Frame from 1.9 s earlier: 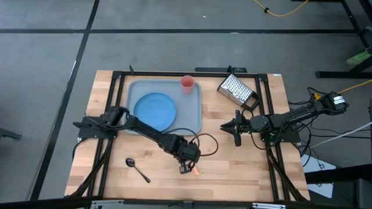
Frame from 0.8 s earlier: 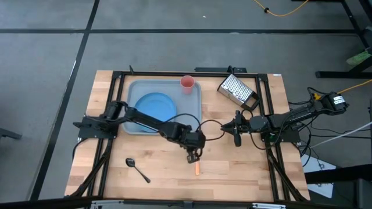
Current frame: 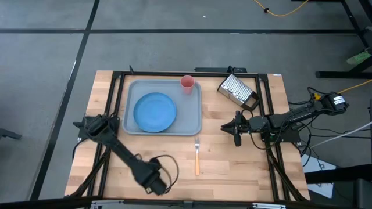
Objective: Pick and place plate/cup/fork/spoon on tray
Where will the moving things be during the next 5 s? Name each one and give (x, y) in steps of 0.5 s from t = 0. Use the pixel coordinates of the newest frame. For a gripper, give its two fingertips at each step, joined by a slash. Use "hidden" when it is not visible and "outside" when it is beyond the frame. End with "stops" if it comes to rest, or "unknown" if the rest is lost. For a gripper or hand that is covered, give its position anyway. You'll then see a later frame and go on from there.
dark metal spoon: hidden hidden hidden (149, 157) (166, 153) (180, 150) (188, 149) stops
robot's left gripper: (142, 173)/(142, 173) (135, 175)/(135, 175) (134, 173)/(134, 173) (150, 155)/(150, 155) (173, 151)/(173, 151) (177, 164)/(177, 164) (163, 165)/(163, 165) (153, 146)/(153, 146) (152, 136)/(152, 136) (153, 125)/(153, 125) (150, 125)/(150, 125)
robot's right gripper: (221, 129)/(221, 127) (221, 129)/(221, 127) (221, 129)/(221, 127) (221, 129)/(221, 127) (221, 129)/(221, 127) (221, 129)/(221, 127) (220, 128)/(221, 126) (221, 116)/(221, 114) (222, 112)/(222, 110) stops

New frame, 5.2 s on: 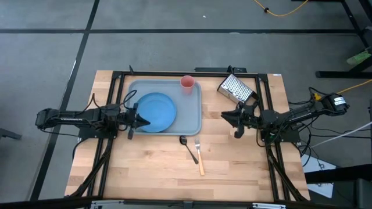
fork with orange handle: (199, 156) (199, 156) (199, 156) (199, 156) (199, 156) (199, 156) (199, 156) (201, 156) (202, 155) (203, 155) (196, 149)
robot's right gripper: (222, 114)/(222, 112) (210, 129)/(209, 127) (193, 136)/(193, 134) (192, 133)/(193, 131) (195, 136)/(197, 135) (197, 143)/(199, 141) (197, 147)/(199, 146) (198, 155)/(203, 153) (198, 157)/(202, 156) (202, 157)/(207, 155) (204, 155)/(205, 155)

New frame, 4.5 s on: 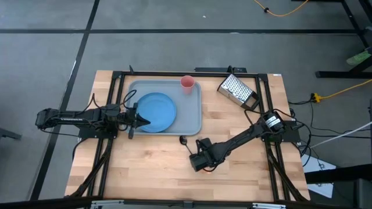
fork with orange handle: (203, 155) (196, 149) (189, 143) (190, 114) (191, 112) stops
robot's right gripper: (202, 157)/(207, 155) (204, 155)/(205, 155) (188, 144)/(190, 144) (189, 116)/(190, 116) (191, 113)/(192, 113) (190, 111)/(193, 111) (182, 112)/(185, 111) (179, 145)/(182, 142) (180, 149)/(183, 146) (187, 153)/(190, 150) (185, 151)/(188, 148)

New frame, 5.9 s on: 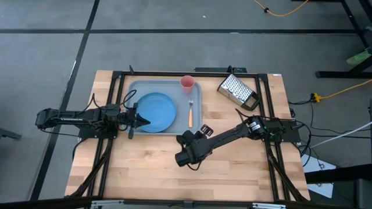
dark metal spoon: (188, 148) (188, 148) (188, 148) (188, 148) (188, 148) (188, 148) (181, 153) (183, 118) (184, 113) stops
robot's right gripper: (194, 137)/(197, 134) (197, 135)/(200, 133) (189, 142)/(192, 139) (186, 148)/(189, 145) (186, 150)/(188, 147) (191, 150)/(191, 148) (182, 154)/(182, 154) (183, 118)/(183, 118) (184, 114)/(184, 114) stops

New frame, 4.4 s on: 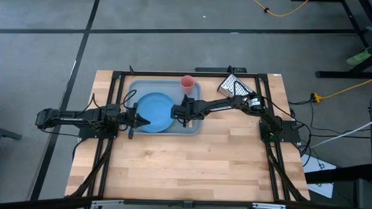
robot's right gripper: (184, 114)/(184, 114) (184, 113)/(185, 113) (184, 112)/(185, 112) (185, 113)/(186, 113) (184, 112)/(187, 113) (174, 116)/(176, 115) (168, 169)/(168, 166) (180, 170)/(180, 168) (210, 150)/(210, 148) (221, 148)/(220, 146) (224, 147)/(223, 145)

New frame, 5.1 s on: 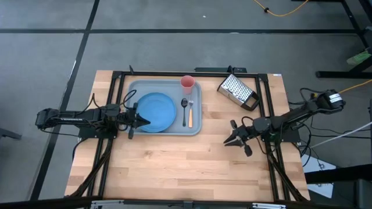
robot's left gripper: (150, 123)/(150, 123) (150, 123)/(150, 123) (150, 123)/(150, 123) (150, 123)/(150, 123) (150, 123)/(150, 123) (151, 122)/(151, 122) (148, 118)/(148, 118) (149, 118)/(149, 118) (149, 113)/(149, 113) stops
robot's right gripper: (224, 146)/(223, 143) (230, 141)/(229, 139) (234, 138)/(233, 136) (236, 130)/(235, 128) stops

